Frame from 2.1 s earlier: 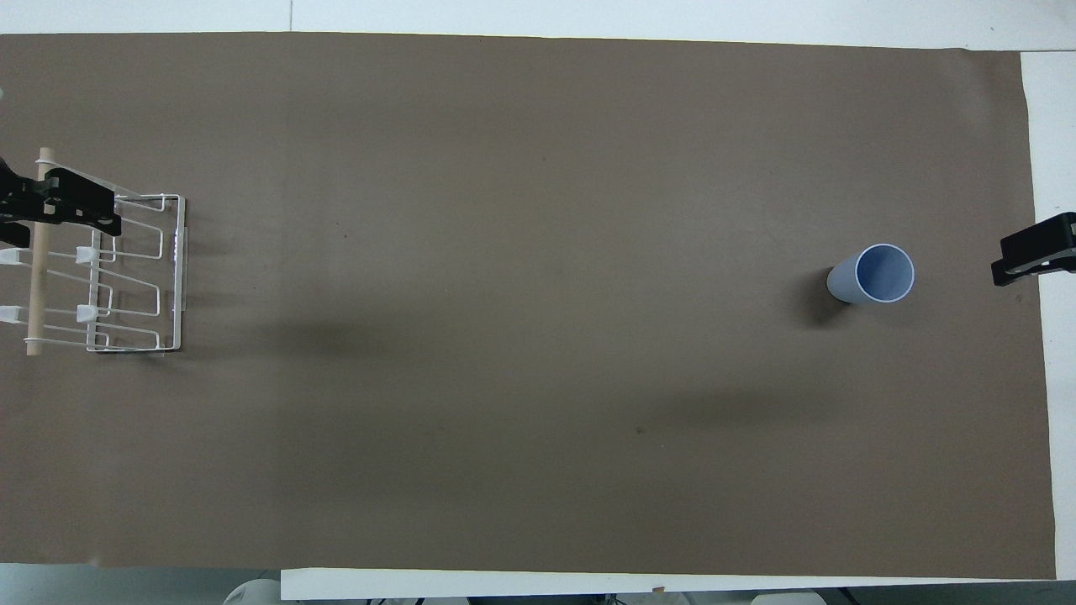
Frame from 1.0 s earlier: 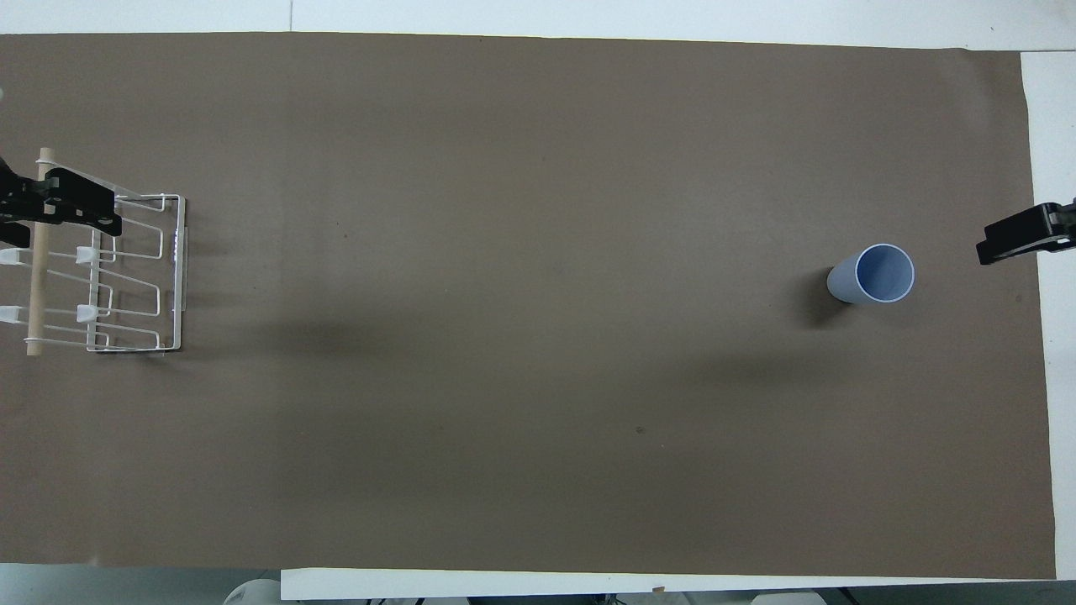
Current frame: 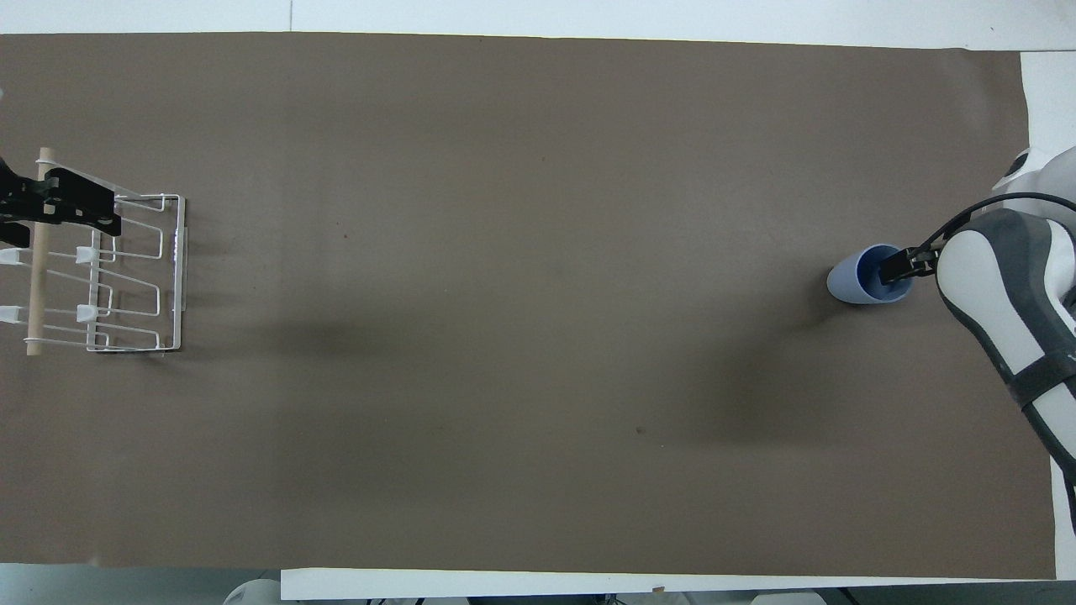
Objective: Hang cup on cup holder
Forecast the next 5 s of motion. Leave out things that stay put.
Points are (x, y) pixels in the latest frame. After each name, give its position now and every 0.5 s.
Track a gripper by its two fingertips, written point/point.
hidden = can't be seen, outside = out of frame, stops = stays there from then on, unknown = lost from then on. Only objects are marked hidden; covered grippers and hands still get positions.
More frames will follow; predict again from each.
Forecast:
blue plastic cup: (871, 274) (872, 277) (876, 282) (862, 271) (768, 239) (612, 183) (537, 178) (524, 185) stops
robot's left gripper: (109, 225)/(23, 237) (109, 225)/(23, 237) (111, 225)/(25, 237) (120, 223)/(34, 242) (175, 208)/(99, 254) (291, 207)/(244, 276) (320, 174)/(285, 254) (344, 113)/(317, 198) (410, 108)/(382, 196) (448, 125)/(425, 215) (472, 133)/(449, 225)
robot's right gripper: (938, 268)/(882, 278) (916, 281)/(884, 287) (901, 283)/(898, 283) (908, 273)/(905, 274) (795, 242)/(793, 242) (661, 196)/(661, 195) (545, 208)/(545, 205) stops

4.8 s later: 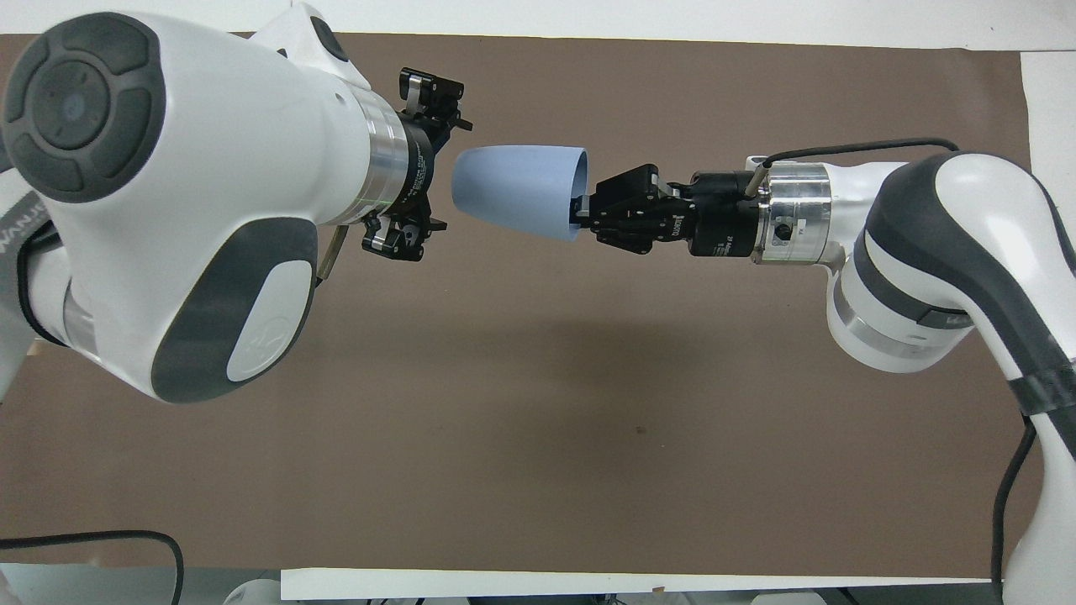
blue plastic cup: (521, 190) (523, 190) (524, 191) (525, 192) (526, 190) (528, 190) (531, 192) (517, 192) (414, 192) (226, 168) (91, 151)
robot's left gripper: (461, 127)/(439, 219) (494, 133)/(473, 226) (529, 135)/(507, 230) (537, 141)/(516, 231) (528, 136)/(509, 227) (526, 146)/(511, 217) (527, 147)/(512, 217) (532, 152)/(516, 222) (418, 149)/(396, 212) (212, 141)/(167, 192) (75, 121)/(32, 176)
robot's right gripper: (548, 214)/(548, 212) (550, 214)/(549, 212) (550, 216)/(550, 214) (551, 217)/(551, 214) (552, 216)/(552, 214) (554, 215)/(554, 213) (555, 215)/(554, 212) (575, 225)/(570, 192) (717, 252)/(684, 236) (936, 254)/(866, 266) outside/(1018, 267)

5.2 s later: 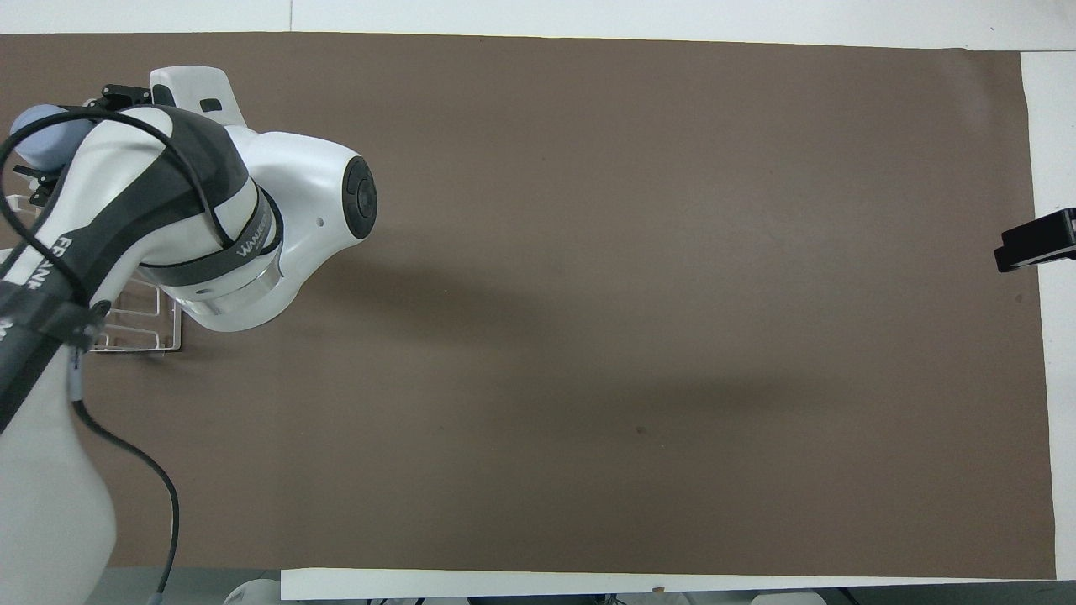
blue plastic cup: (59, 148) (61, 154) (54, 166) (68, 177) (77, 178) (123, 212) stops
robot's left gripper: (51, 113)/(16, 169) (38, 123)/(14, 177) (23, 136)/(2, 190) (44, 148)/(24, 200) (56, 142)/(31, 205) (49, 120)/(23, 188) (50, 111)/(14, 182) outside (49, 134)/outside (82, 187)/outside (77, 227)/outside

